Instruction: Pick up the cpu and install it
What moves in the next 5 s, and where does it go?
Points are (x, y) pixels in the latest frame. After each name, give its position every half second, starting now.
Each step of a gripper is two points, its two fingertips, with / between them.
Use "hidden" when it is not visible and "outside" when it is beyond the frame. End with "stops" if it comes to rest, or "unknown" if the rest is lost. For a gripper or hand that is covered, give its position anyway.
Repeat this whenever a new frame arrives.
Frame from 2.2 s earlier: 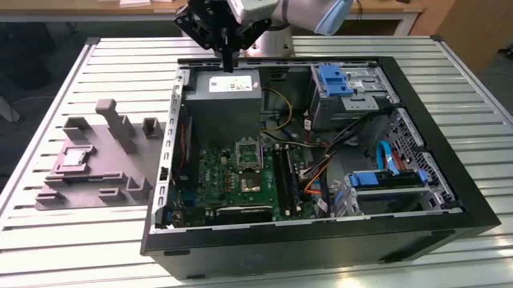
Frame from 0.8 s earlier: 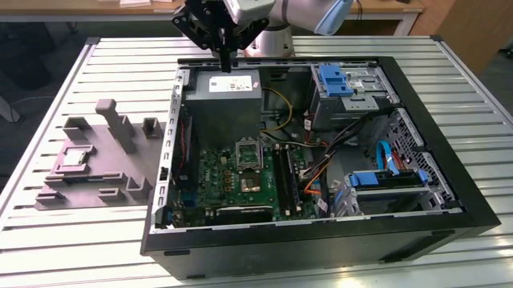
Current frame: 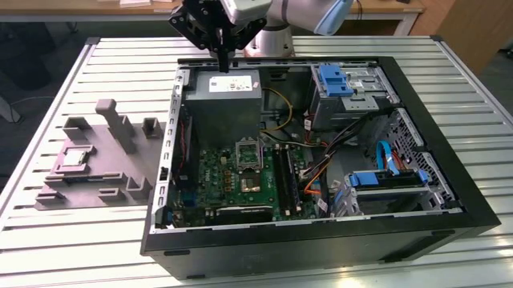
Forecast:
gripper: (226, 72)/(226, 72) (225, 72)/(224, 72) (224, 72)/(223, 72) (223, 72)/(223, 72) (222, 72)/(222, 72) (222, 72)/(221, 72) (221, 72)/(220, 72) (219, 72)/(219, 72) stops

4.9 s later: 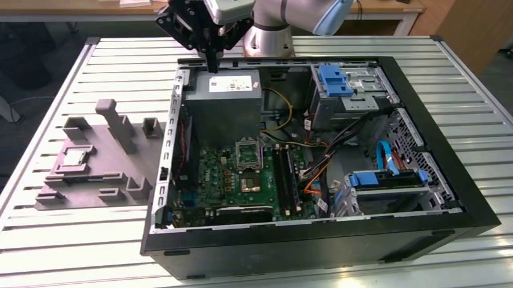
gripper: (216, 72)/(216, 72) (215, 72)/(214, 72) (214, 72)/(214, 72) (213, 72)/(213, 72) (210, 72)/(209, 73) (209, 73)/(209, 73) stops

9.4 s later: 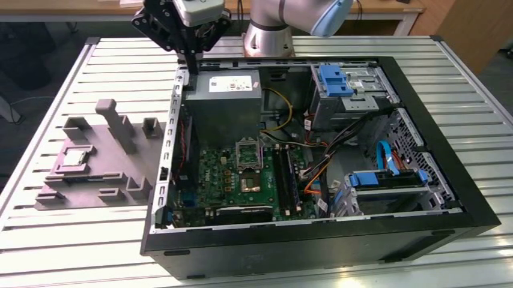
gripper: (196, 74)/(196, 74) (195, 74)/(195, 74) (195, 74)/(194, 74) (193, 74)/(193, 74) (192, 74)/(192, 74) (190, 74)/(190, 74) (188, 74)/(188, 74) stops

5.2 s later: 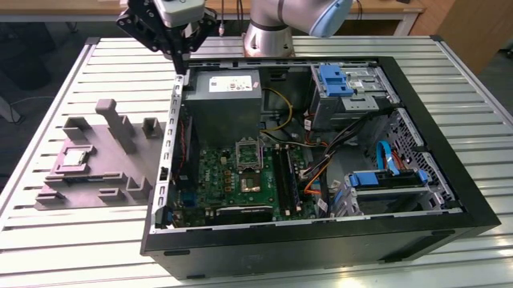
gripper: (184, 75)/(184, 75) (183, 75)/(182, 75) (181, 75)/(181, 75) (180, 75)/(180, 75) (179, 75)/(179, 75) (178, 75)/(178, 75) (177, 75)/(176, 75) (176, 75)/(176, 75) stops

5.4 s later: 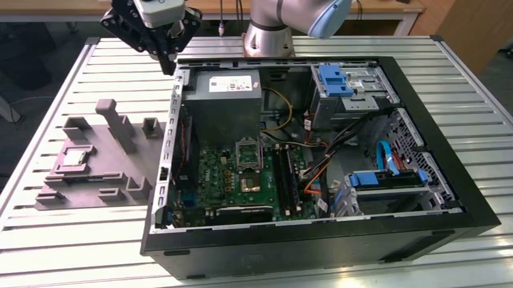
gripper: (171, 75)/(171, 75) (171, 75)/(171, 75) (170, 75)/(169, 75) (169, 75)/(169, 75) (168, 75)/(168, 75) (168, 75)/(167, 75) (166, 76)/(166, 76) (165, 76)/(164, 76) (162, 76)/(162, 76) stops

